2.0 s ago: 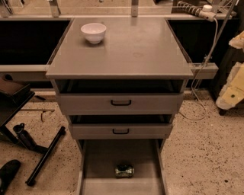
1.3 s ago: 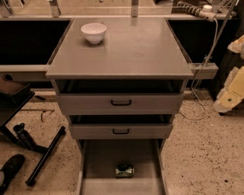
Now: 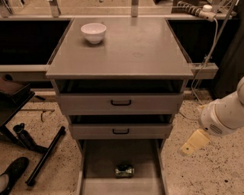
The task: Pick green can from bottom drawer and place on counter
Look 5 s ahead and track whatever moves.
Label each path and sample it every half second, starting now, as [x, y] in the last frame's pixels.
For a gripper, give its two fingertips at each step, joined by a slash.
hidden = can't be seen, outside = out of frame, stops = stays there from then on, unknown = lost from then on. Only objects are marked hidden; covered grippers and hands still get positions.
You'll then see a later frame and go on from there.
robot gripper with yellow fingers: [180, 153]/[198, 109] [167, 160]/[185, 118] [148, 171]/[163, 132] [143, 174]/[157, 136] [142, 175]/[156, 138] [139, 179]/[153, 146] [138, 181]/[154, 151] [137, 182]/[152, 152] [133, 185]/[147, 156] [127, 189]/[140, 161] [123, 191]/[135, 164]

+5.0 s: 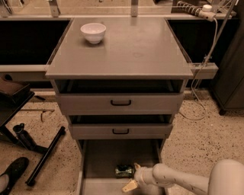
green can: [125, 171] [125, 171] [124, 171] [123, 172] [123, 173] [120, 174] [118, 174] [120, 173] [123, 171] [125, 165] [125, 156]
robot gripper with yellow fingers: [123, 191]/[135, 164] [122, 189]/[133, 162] [120, 187]/[131, 161] [118, 186]/[128, 160] [116, 185]/[125, 160] [116, 183]/[124, 161] [114, 180]/[120, 166] [116, 178]/[121, 166] [120, 177]/[125, 163] [121, 172]/[126, 158] [120, 163]/[125, 149]

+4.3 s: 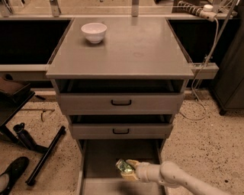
green can: [125, 168] [125, 159] [124, 150] [122, 138] [116, 120] [115, 116] [113, 95] [113, 73] [116, 61] [118, 51] [120, 47]
robot gripper with yellow fingers: [122, 175]/[126, 161] [121, 166]/[126, 152] [120, 157]/[125, 142] [117, 145]/[123, 130] [111, 128]/[116, 111] [110, 123]/[115, 106] [108, 102]/[114, 86] [108, 79]/[114, 62] [110, 67]/[117, 51] [112, 56]/[119, 41] [113, 51]/[121, 38]

